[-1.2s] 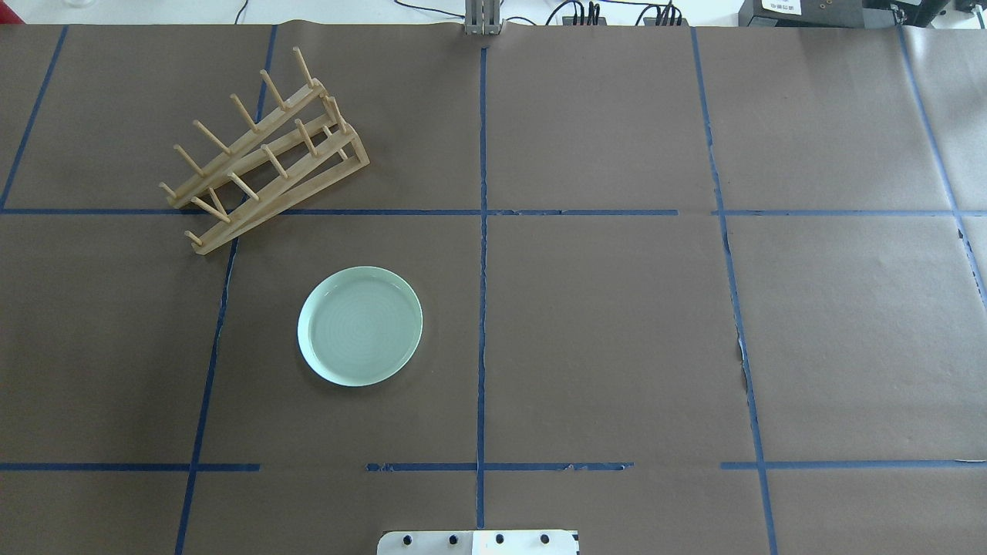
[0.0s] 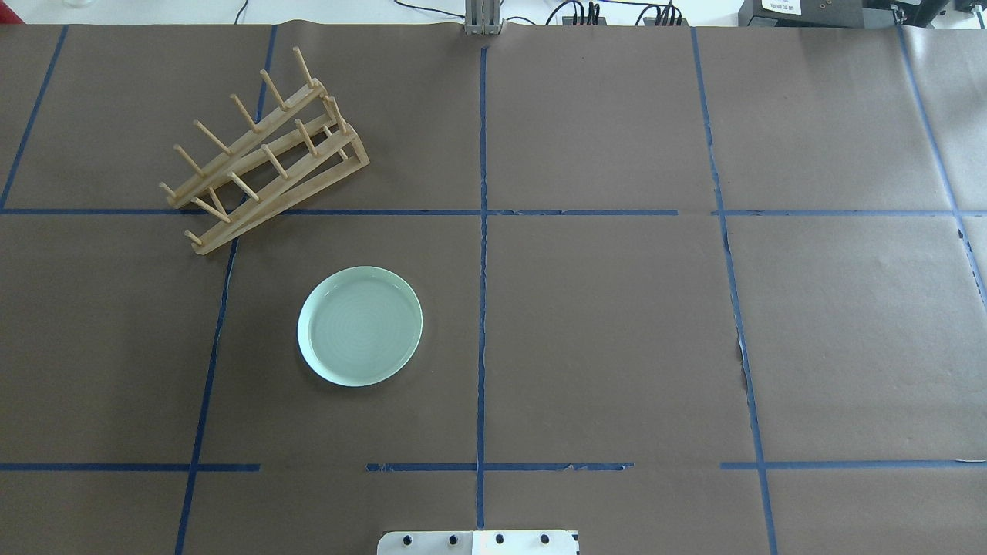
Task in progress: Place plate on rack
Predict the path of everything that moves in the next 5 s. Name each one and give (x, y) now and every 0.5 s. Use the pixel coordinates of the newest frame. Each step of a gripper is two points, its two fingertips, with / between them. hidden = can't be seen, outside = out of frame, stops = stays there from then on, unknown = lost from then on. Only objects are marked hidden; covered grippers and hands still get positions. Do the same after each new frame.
pale green plate: (359, 325) (359, 325) (359, 325) (359, 325) (359, 325) (358, 324) (357, 319) (365, 256) (377, 178) (300, 52) (280, 29)
black two-finger gripper: outside (139, 131)/(69, 139) (246, 187)/(189, 196) (362, 248)/(320, 258) (420, 288)/(391, 298) (418, 300)/(401, 308) (416, 304)/(408, 308) (419, 230)/(411, 231) (422, 136)/(413, 135) outside outside

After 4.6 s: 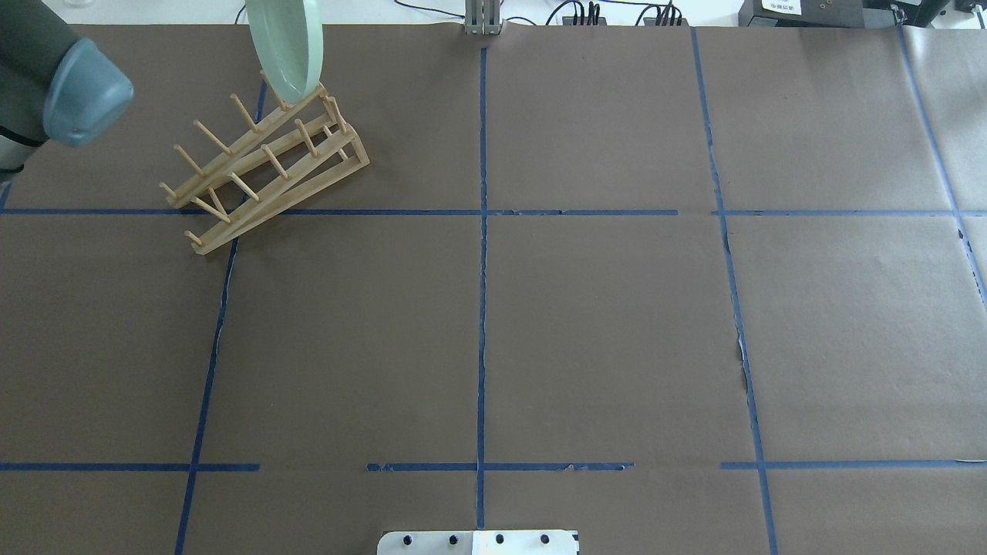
pale green plate: (285, 29) (279, 29) (273, 29) (280, 41) (289, 59) (293, 76) (296, 86) (300, 86) stops
black two-finger gripper: outside outside (259, 0)/(248, 0) (272, 3)/(261, 8) (286, 22)/(277, 30) (293, 47)/(284, 55) (282, 71)/(270, 82) (241, 95)/(221, 114) (200, 120)/(172, 147) (86, 168)/(43, 174) outside

